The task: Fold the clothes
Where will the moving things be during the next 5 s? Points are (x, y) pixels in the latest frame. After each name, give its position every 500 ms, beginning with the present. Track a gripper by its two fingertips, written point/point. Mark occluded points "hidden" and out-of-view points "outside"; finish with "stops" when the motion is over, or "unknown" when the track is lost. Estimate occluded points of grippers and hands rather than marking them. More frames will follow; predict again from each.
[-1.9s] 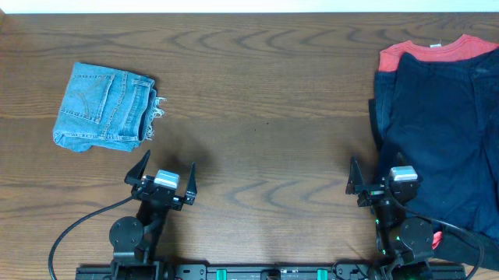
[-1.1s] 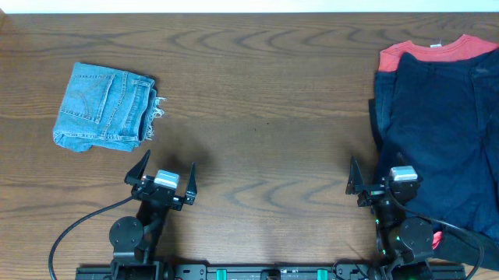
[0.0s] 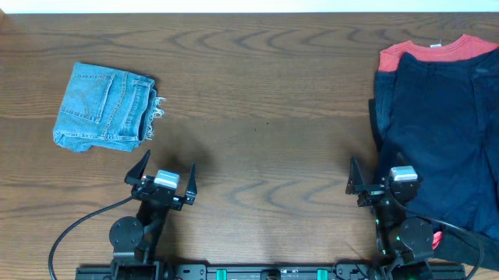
navy blue shorts: (443, 148) (443, 148) (443, 148) (443, 148) (443, 148) (443, 148) (443, 148) (452, 154) (437, 137) (320, 133) (236, 134)
robot's left gripper: (152, 150)/(193, 163) (152, 150)/(193, 163) (154, 151)/(195, 163) (153, 130)/(195, 141) (161, 105)/(199, 102) (163, 106)/(200, 103) (162, 106)/(200, 103) (163, 105)/(200, 104) (140, 96)/(173, 93) (58, 99)/(105, 87) (72, 107)/(115, 96)
robot's right gripper: (354, 157)/(397, 154) (354, 157)/(397, 154) (348, 158)/(391, 151) (348, 140)/(392, 133) (340, 90)/(382, 85) (391, 69)/(417, 81) (404, 96)/(405, 96) (465, 80)/(465, 80) (439, 51)/(439, 51) (228, 112)/(238, 104) (282, 84)/(322, 75)

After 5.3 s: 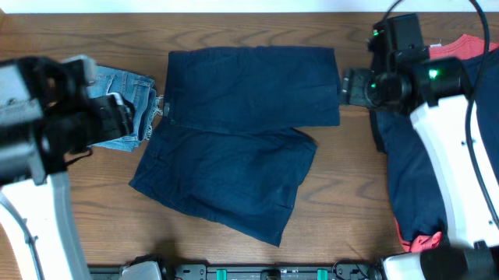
navy blue shorts: (236, 134) (236, 134) (236, 129) (242, 124) (246, 124) (246, 123) (255, 119) (256, 119) (235, 131) (228, 133) (229, 132)
folded light blue denim shorts: (106, 107) (106, 107) (106, 107) (106, 107) (106, 107) (106, 107) (106, 107) (106, 107) (97, 105) stops
robot's left gripper: (110, 107)/(137, 102) (152, 116)/(175, 114) (157, 124)/(182, 120) (159, 118)/(184, 115) (165, 141)/(186, 138) (170, 155)/(190, 152) (170, 154)/(190, 150) (180, 157)/(190, 155) (152, 172)/(154, 170) (148, 172)/(151, 171) (147, 173)/(153, 170)
robot's right gripper: (343, 95)/(377, 101) (304, 145)/(333, 146) (301, 143)/(301, 143) (284, 106)/(314, 98) (325, 153)/(348, 156) (328, 164)/(328, 164) (293, 116)/(324, 116) (339, 123)/(369, 129) (335, 137)/(361, 143) (306, 167)/(307, 167) (302, 127)/(325, 125)

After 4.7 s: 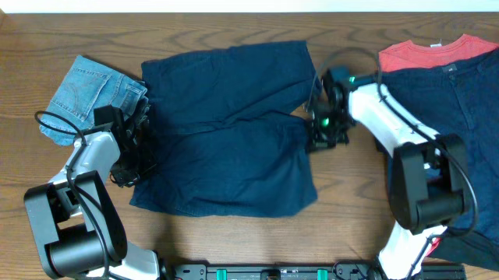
navy blue shorts: (227, 132) (230, 132) (230, 132) (230, 132) (231, 132) (232, 132) (238, 131) (241, 129) (244, 131) (244, 125) (259, 142)
robot's left gripper: (148, 173)/(151, 171) (147, 173)/(154, 169) (147, 173)/(155, 168) (147, 178)/(156, 173) (137, 170)/(154, 161) (121, 185)/(139, 170) (124, 200)/(140, 182) (155, 214)/(170, 196) (170, 210)/(171, 210) (153, 191)/(154, 190) (138, 195)/(139, 195)
robot's right gripper: (307, 150)/(307, 150) (313, 161)/(330, 160) (304, 216)/(324, 220) (303, 219)/(317, 223) (317, 193)/(333, 198) (314, 209)/(325, 212) (336, 189)/(336, 189) (341, 176)/(341, 176) (347, 177)/(347, 177) (369, 146)/(369, 146) (386, 122)/(386, 122)

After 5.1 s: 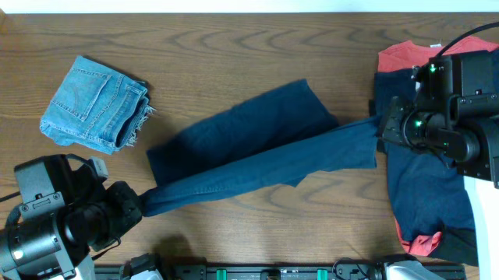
navy blue shorts: (261, 145) (251, 149) (232, 153) (232, 153) (243, 162) (253, 167) (255, 167) (259, 163) stops
robot's left gripper: (137, 196)/(138, 195) (129, 174)/(130, 173) (115, 161)/(126, 152) (125, 182)/(139, 173) (150, 196)/(156, 193) (149, 189)/(152, 187) (165, 182)/(166, 182) (180, 175)/(184, 174) (164, 176)/(171, 174) (151, 180)/(161, 175) (157, 178)/(167, 173)
robot's right gripper: (385, 121)/(385, 121) (351, 91)/(351, 91) (328, 74)/(346, 80) (330, 112)/(356, 115) (322, 147)/(322, 147) (342, 139)/(359, 142) (311, 155)/(311, 155) (317, 104)/(321, 105) (346, 149)/(367, 156) (323, 151)/(323, 151) (312, 174)/(312, 174)

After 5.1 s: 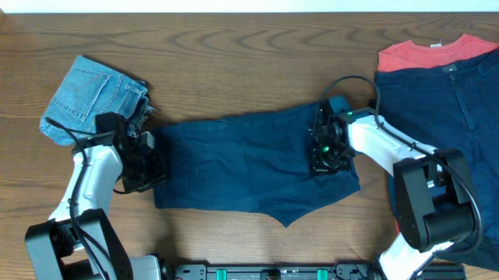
navy blue shorts: (260, 163) (288, 163) (288, 163) (283, 162) (252, 158) (228, 154) (235, 156) (251, 151) (267, 146) (277, 146) (287, 152)
robot's left gripper: (163, 177)/(171, 174) (163, 178)/(175, 174) (180, 172)/(201, 166) (212, 168)/(217, 166) (178, 170)/(179, 169) (179, 137)/(180, 137) (184, 136)/(185, 136) (226, 124)/(227, 124) (278, 129)/(279, 129) (300, 141)/(316, 143) (262, 120)/(280, 121)
robot's right gripper: (315, 175)/(315, 175) (336, 165)/(341, 167) (308, 157)/(316, 157) (303, 169)/(307, 169) (309, 164)/(313, 164) (308, 158)/(312, 158) (305, 179)/(306, 179) (304, 179)/(306, 179) (305, 180)/(306, 180) (301, 180)/(307, 181) (323, 168)/(337, 169)

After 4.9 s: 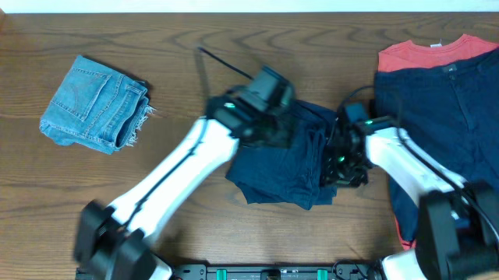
navy blue shorts: (286, 152) (290, 152) (295, 152) (300, 152) (302, 152) (302, 151) (302, 151) (287, 149) (287, 152) (293, 154) (300, 154)
robot's left gripper: (277, 130)/(294, 132) (245, 121)/(264, 123) (245, 128)/(263, 131) (244, 130)/(264, 133) (243, 132)/(263, 135) (256, 142)/(262, 144) (260, 162)/(262, 162) (235, 108)/(241, 106) (219, 136)/(244, 129) (248, 165)/(273, 152) (275, 162)/(282, 158)
robot's right gripper: (322, 183)/(333, 185) (323, 144)/(349, 145) (332, 148)/(332, 148) (346, 150)/(369, 154) (331, 162)/(343, 166) (340, 171)/(352, 174) (331, 147)/(337, 148) (321, 142)/(323, 142) (322, 156)/(324, 156) stops

